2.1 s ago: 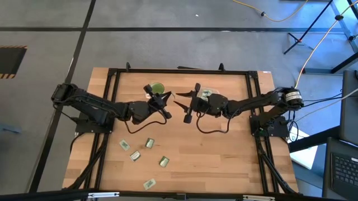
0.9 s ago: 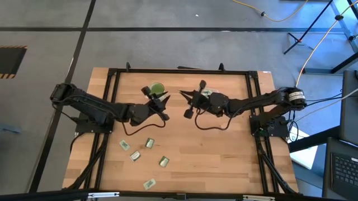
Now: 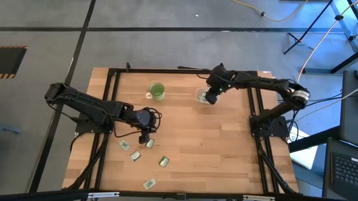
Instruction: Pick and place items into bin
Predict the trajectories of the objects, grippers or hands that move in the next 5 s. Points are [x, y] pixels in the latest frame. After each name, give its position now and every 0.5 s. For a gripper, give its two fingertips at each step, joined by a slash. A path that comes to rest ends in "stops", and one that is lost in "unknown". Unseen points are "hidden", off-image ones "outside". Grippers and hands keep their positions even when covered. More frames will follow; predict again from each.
green-and-white tea packet: [124, 145] [124, 145] [124, 145] [124, 145] [124, 145] hidden hidden hidden hidden hidden [161, 105]
robot's left gripper: [156, 128]/[156, 131] [153, 131]/[153, 134] [153, 131]/[153, 134] [153, 131]/[153, 134] [138, 130]/[138, 133] [125, 138]/[126, 141] [120, 141]/[122, 144] [120, 142]/[121, 144] [121, 143]/[121, 143] [142, 126]/[143, 126] [161, 100]/[161, 100]
robot's right gripper: [206, 94]/[206, 94] [207, 97]/[207, 96] [210, 94]/[210, 94] [207, 99]/[209, 97] [204, 94]/[205, 92] [201, 94]/[202, 92] [201, 94]/[202, 91] [201, 94]/[202, 91] [201, 94]/[202, 91] [189, 102]/[189, 98] [180, 107]/[180, 102]

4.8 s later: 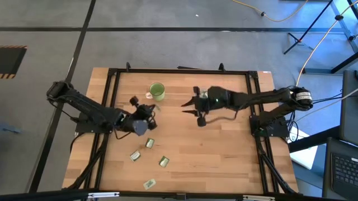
green-and-white tea packet: [158, 108] [165, 101] [171, 97] [173, 96] [174, 97] [175, 97] [178, 94] hidden hidden hidden [209, 98]
robot's left gripper: [155, 105]/[155, 105] [165, 98]/[165, 98] [169, 94]/[169, 94] [171, 93]/[171, 93] [171, 93]/[171, 94] [172, 95]/[172, 95] [166, 96]/[168, 99] [163, 121]/[163, 125] [158, 130]/[158, 133] [153, 133]/[153, 136] [144, 143]/[144, 145]
robot's right gripper: [182, 111]/[181, 106] [179, 107]/[179, 101] [176, 108]/[177, 99] [175, 106]/[177, 98] [176, 103]/[176, 99] [176, 101]/[176, 101] [183, 93]/[183, 93] [204, 93]/[204, 93] [207, 96]/[208, 96] [208, 98]/[210, 97] [211, 84]/[214, 83]

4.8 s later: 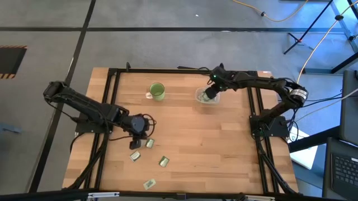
green-and-white tea packet: [150, 143] hidden hidden hidden hidden hidden hidden hidden [173, 132] [174, 130] [174, 128]
robot's left gripper: [147, 136]/[147, 139] [146, 140]/[145, 144] [152, 143]/[151, 146] [152, 145]/[151, 147] [152, 143]/[151, 145] [152, 143]/[152, 143] [160, 138]/[160, 138] [172, 134]/[172, 134] [174, 133]/[174, 133] [175, 129]/[175, 129] [175, 126]/[175, 126]
robot's right gripper: [213, 88]/[215, 87] [210, 83]/[212, 82] [210, 84]/[212, 82] [210, 84]/[212, 82] [210, 84]/[212, 82] [210, 83]/[212, 81] [190, 98]/[190, 95] [186, 125]/[185, 121] [181, 130]/[179, 124] stops

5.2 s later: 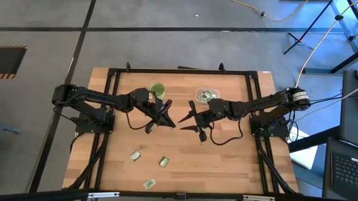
green-and-white tea packet: [175, 127] [175, 127] [178, 122] [190, 100] [197, 99] [205, 98] [207, 98] [207, 98] hidden hidden hidden
robot's left gripper: [176, 126]/[175, 126] [176, 126]/[176, 126] [176, 121]/[174, 125] [164, 122]/[162, 126] [151, 131]/[150, 134] [144, 138]/[143, 143] [139, 147]/[138, 151] [136, 150]/[136, 154] [135, 152]/[135, 154] [136, 151]/[136, 151] [154, 138]/[154, 138]
robot's right gripper: [180, 129]/[178, 123] [179, 127]/[178, 126] [179, 124]/[179, 123] [194, 96]/[194, 96] [206, 93]/[206, 93] [207, 94]/[209, 92] [208, 90]/[211, 88] [208, 90]/[211, 88] [208, 90]/[211, 88] [207, 90]/[210, 87] [195, 94]/[196, 90]

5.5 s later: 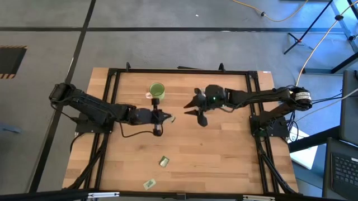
green-and-white tea packet: [172, 118] [175, 104] [176, 98] [177, 97] [177, 95] hidden hidden hidden hidden [206, 97] hidden
robot's left gripper: [172, 115]/[172, 115] [174, 98]/[175, 98] [175, 95]/[175, 95] [175, 92]/[175, 92] [176, 93]/[176, 93] [169, 90]/[171, 94] [167, 121]/[167, 125] [163, 128]/[162, 131] [160, 132]/[159, 135] [159, 146]/[157, 149] [157, 155]/[156, 158]
robot's right gripper: [185, 113]/[184, 108] [181, 111]/[181, 102] [178, 105]/[178, 96] [177, 101]/[178, 95] [177, 97]/[177, 97] [181, 95]/[181, 95] [206, 92]/[206, 92] [207, 98]/[207, 98] [210, 95]/[212, 93] [208, 83]/[210, 81] [203, 88]/[205, 86]

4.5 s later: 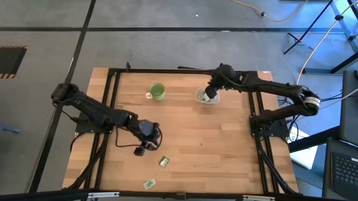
green-and-white tea packet: [164, 161] [164, 161] [164, 161] hidden hidden hidden hidden [186, 153] [186, 152] stops
robot's left gripper: [159, 146]/[157, 149] [157, 155]/[156, 158] [163, 163]/[162, 166] [166, 162]/[164, 165] [163, 158]/[162, 161] [162, 159]/[162, 160] [177, 158]/[177, 158] [186, 154]/[186, 154] [186, 153]/[186, 153] [187, 152]/[187, 152] [188, 149]/[188, 149]
robot's right gripper: [208, 83]/[210, 81] [203, 88]/[205, 86] [202, 90]/[204, 87] [204, 95]/[206, 92] [205, 95]/[207, 93] [205, 95]/[207, 93] [195, 119]/[194, 115] [195, 145]/[193, 141] [191, 149]/[189, 145] stops

